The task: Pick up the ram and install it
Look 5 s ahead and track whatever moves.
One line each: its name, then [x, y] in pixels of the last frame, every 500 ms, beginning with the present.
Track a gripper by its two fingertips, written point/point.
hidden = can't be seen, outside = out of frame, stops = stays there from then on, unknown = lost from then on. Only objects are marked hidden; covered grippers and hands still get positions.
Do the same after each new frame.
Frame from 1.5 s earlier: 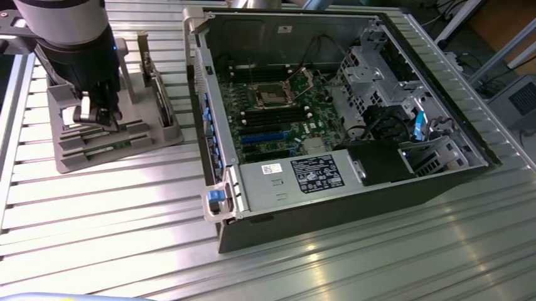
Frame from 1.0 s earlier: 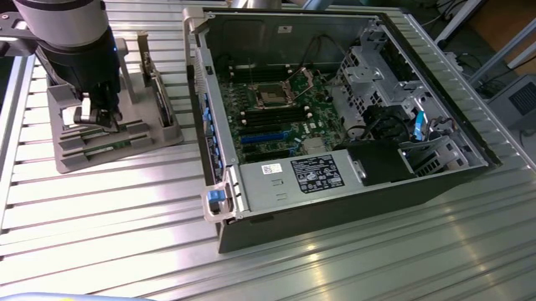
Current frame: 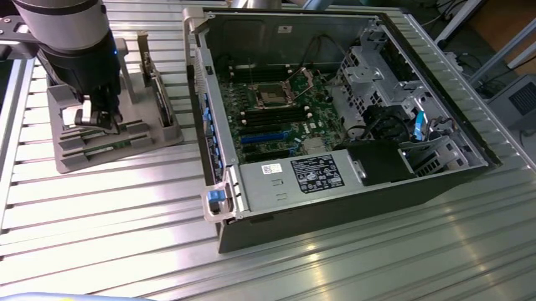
gripper: [115, 121]/[112, 131] [115, 122]/[113, 132] [116, 123]/[113, 133] [116, 124]/[113, 134] [116, 125]/[113, 135] [112, 126]/[110, 136] [111, 128]/[112, 137] [109, 130]/[110, 139] [107, 134]/[108, 143] [106, 136]/[107, 145] [105, 138]/[106, 147]

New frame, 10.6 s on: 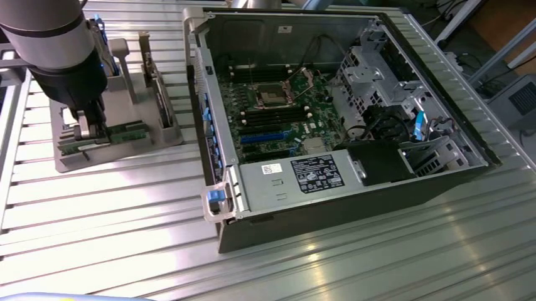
gripper: [103, 138]/[103, 140] [102, 137]/[102, 139] [101, 135]/[101, 137] [100, 133]/[100, 135] [99, 131]/[99, 133] stops

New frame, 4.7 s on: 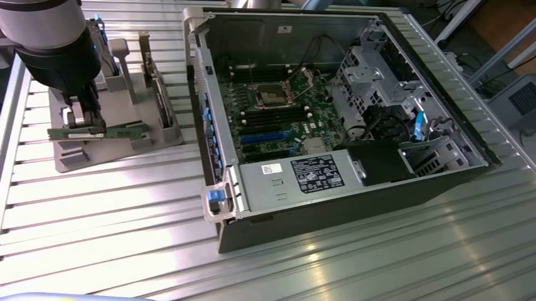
green RAM stick: [95, 134] [95, 134] [94, 134] [94, 132] [93, 130] [92, 129] [90, 127] [89, 125] stops
gripper: [98, 129]/[98, 130] [98, 129]/[98, 130] [98, 129]/[98, 130] [97, 126]/[97, 127] [96, 124]/[96, 125] [95, 122]/[95, 123] [94, 120]/[94, 121] [93, 119]/[93, 120] stops

